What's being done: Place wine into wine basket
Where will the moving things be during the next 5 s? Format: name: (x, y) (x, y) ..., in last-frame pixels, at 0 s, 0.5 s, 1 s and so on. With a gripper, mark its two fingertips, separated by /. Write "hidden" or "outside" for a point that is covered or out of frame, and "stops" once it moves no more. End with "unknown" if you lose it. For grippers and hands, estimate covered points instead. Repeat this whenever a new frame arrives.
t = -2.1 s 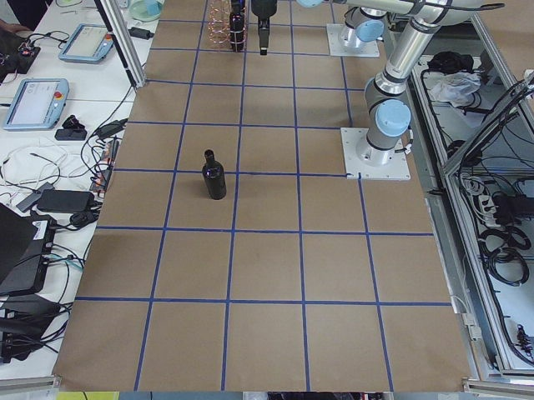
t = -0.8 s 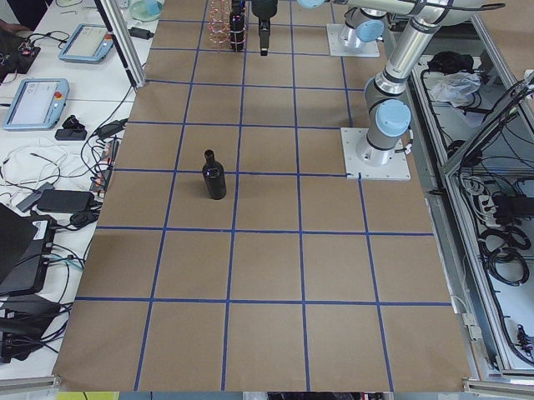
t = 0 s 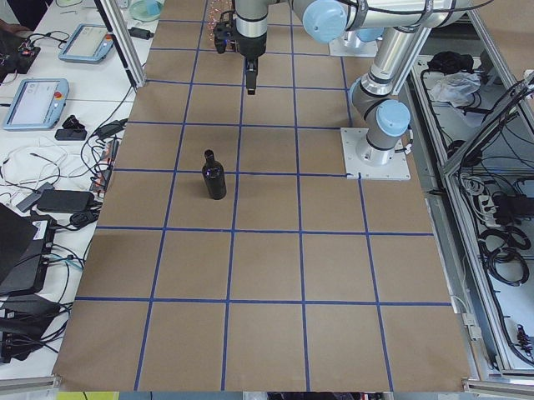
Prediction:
robot's left gripper: (251, 94)/(252, 73) (236, 122)/(237, 100) (209, 147)/(213, 125) (203, 161)/(208, 140) (203, 166)/(209, 147) (204, 168)/(208, 150) (205, 168)/(209, 151) (206, 168)/(210, 154) (208, 168)/(211, 154) (210, 170)/(213, 156) (211, 167)/(212, 159)

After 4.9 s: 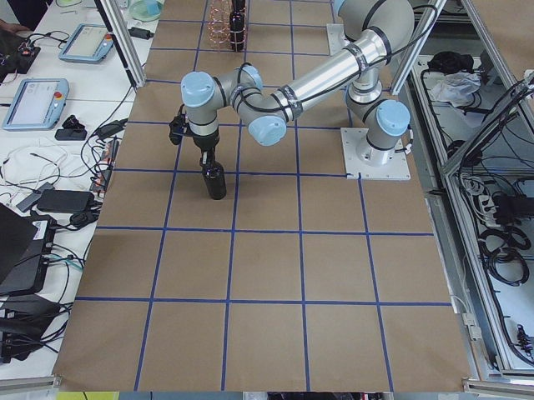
dark wine bottle: (214, 177) (215, 154) (217, 131) (227, 98) (242, 81) (256, 77) (262, 80) (267, 83) (272, 85) stops
robot's left gripper: (211, 167)/(212, 159) (211, 161)/(212, 153) (215, 123)/(216, 116) (225, 79)/(224, 73) (242, 64)/(241, 58) (258, 62)/(257, 56) (268, 68)/(268, 62) (271, 70)/(271, 65) (272, 71)/(272, 66) (273, 71)/(272, 63) (269, 55)/(267, 39)

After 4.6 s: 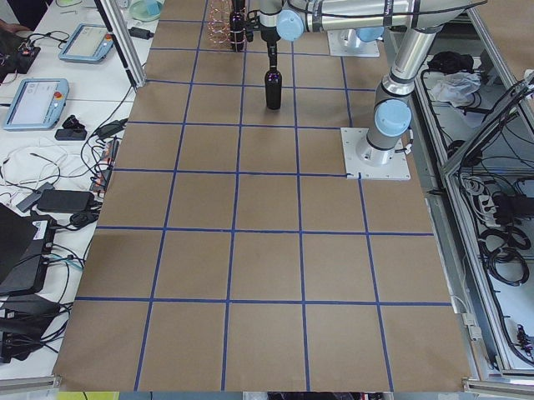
robot's left gripper: (274, 70)/(272, 61) (266, 51)/(264, 35) (252, 48)/(252, 32) (251, 54)/(252, 38) (252, 53)/(254, 37) (253, 53)/(255, 36) (255, 56)/(256, 40) (254, 65)/(255, 48) (254, 74)/(255, 57) stops
robot's right gripper: outside outside outside outside (269, 29)/(272, 17) (271, 41)/(275, 29) (268, 51)/(273, 38) (270, 58)/(276, 46) (274, 67)/(279, 56) (275, 68)/(278, 59) (274, 65)/(276, 61)

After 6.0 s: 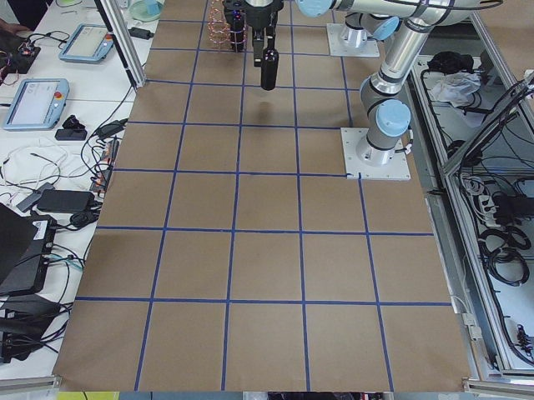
dark wine bottle: (270, 66) hidden hidden hidden hidden (236, 4) (236, 10) (236, 17) stops
robot's left gripper: (258, 66)/(257, 49) (263, 57)/(261, 40) stops
robot's right gripper: (270, 42)/(272, 37) outside outside outside outside outside outside outside outside outside outside

